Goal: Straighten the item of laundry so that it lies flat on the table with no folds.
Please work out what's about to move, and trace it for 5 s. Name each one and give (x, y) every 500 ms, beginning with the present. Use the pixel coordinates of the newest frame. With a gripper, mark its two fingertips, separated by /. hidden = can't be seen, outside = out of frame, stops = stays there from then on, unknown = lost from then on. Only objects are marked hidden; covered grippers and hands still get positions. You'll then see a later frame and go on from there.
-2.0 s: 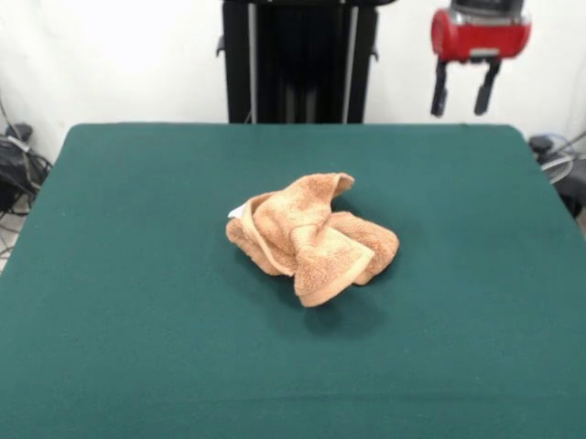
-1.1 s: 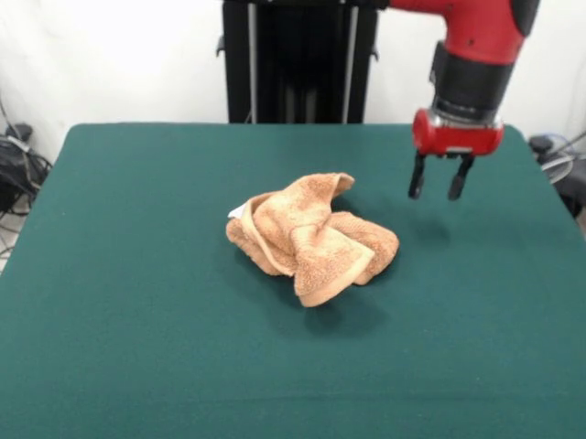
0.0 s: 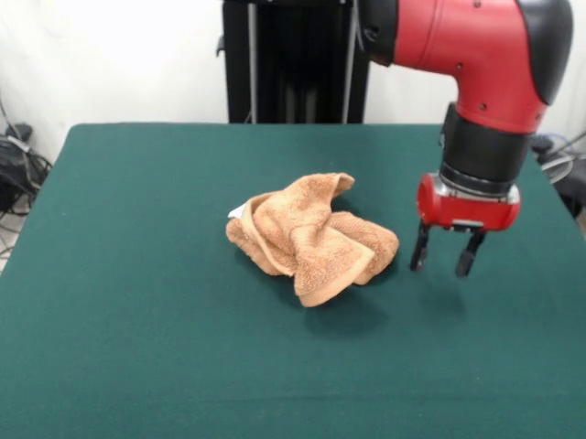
red gripper with black fingers: (416, 269)/(461, 274) (424, 285)/(472, 290) (417, 299)/(464, 305) (405, 301)/(449, 307) (403, 289)/(445, 298) (405, 254)/(450, 267) (411, 222)/(461, 237) (415, 215)/(466, 231) (409, 217)/(461, 234) (379, 226)/(433, 244) (336, 231)/(390, 250)

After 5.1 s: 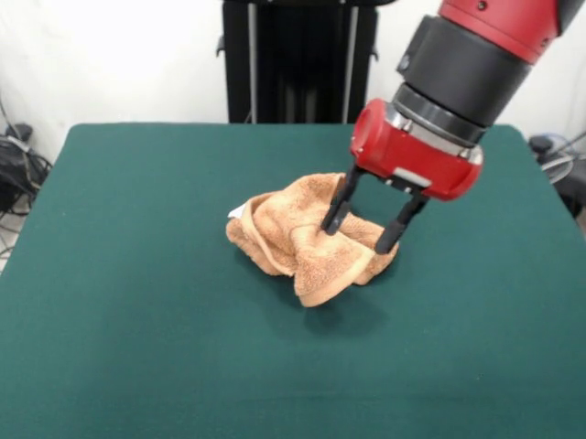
red gripper with black fingers: (327, 231)/(381, 252) (314, 238)/(367, 258) (307, 247)/(358, 266) (323, 247)/(373, 265) (349, 248)/(395, 264) (350, 250)/(395, 264) (331, 251)/(375, 265) (318, 251)/(361, 265) (315, 253)/(357, 267) (325, 255)/(367, 268) (348, 256)/(389, 269)

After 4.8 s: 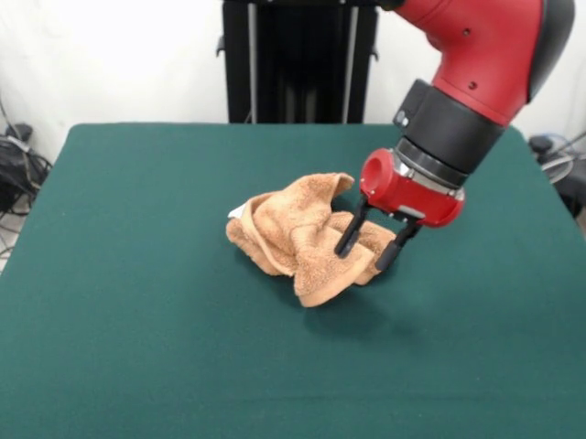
red gripper with black fingers: (340, 255)/(380, 268) (360, 257)/(402, 270) (355, 266)/(396, 278) (351, 275)/(390, 286) (346, 280)/(385, 291) (342, 280)/(380, 291) (324, 273)/(364, 286) (308, 266)/(347, 281) (288, 266)/(326, 281) (275, 267)/(313, 282) (275, 269)/(312, 284)

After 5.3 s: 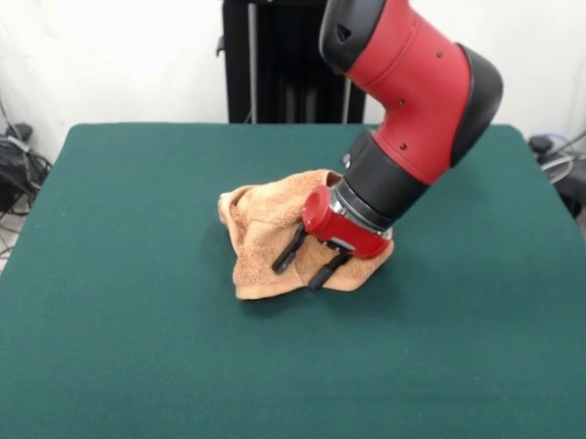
red gripper with black fingers: (277, 271)/(313, 287) (283, 265)/(318, 282) (298, 242)/(328, 262) (302, 250)/(331, 271) (297, 252)/(325, 273) (290, 259)/(319, 280) (292, 260)/(320, 281) (306, 263)/(335, 285) (316, 271)/(345, 291) (319, 271)/(348, 291) (324, 261)/(355, 285)

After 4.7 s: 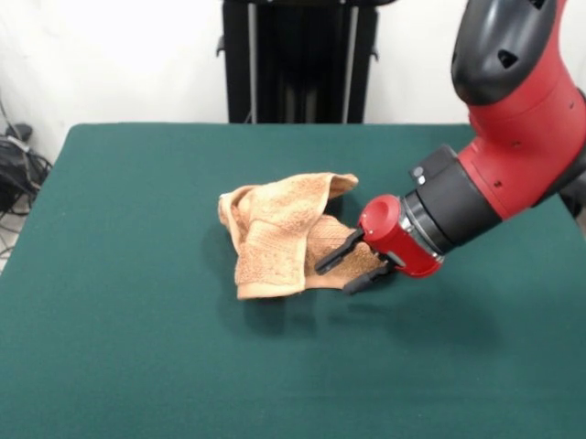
red gripper with black fingers: (319, 270)/(348, 290) (325, 259)/(356, 283) (314, 256)/(346, 282) (306, 256)/(339, 282) (301, 256)/(335, 282) (300, 256)/(334, 282) (299, 256)/(333, 282) (302, 254)/(336, 280) (299, 250)/(334, 277) (286, 246)/(323, 274) (275, 244)/(313, 273)

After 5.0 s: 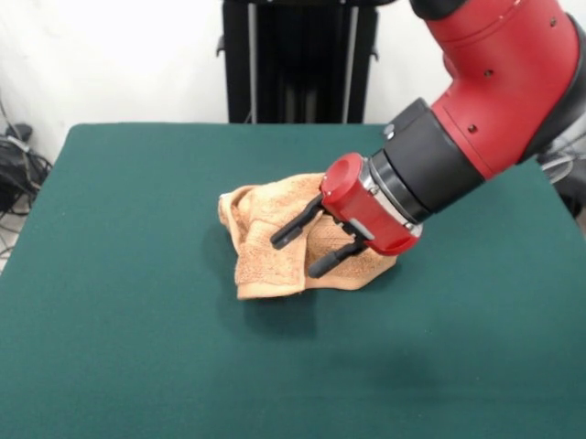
red gripper with black fingers: (275, 243)/(312, 273) (270, 247)/(308, 276) (266, 251)/(303, 278) (270, 252)/(304, 279) (293, 250)/(324, 275) (309, 241)/(338, 266) (313, 236)/(342, 260) (299, 239)/(330, 262) (294, 244)/(326, 265) (296, 251)/(327, 270) (293, 253)/(325, 271)

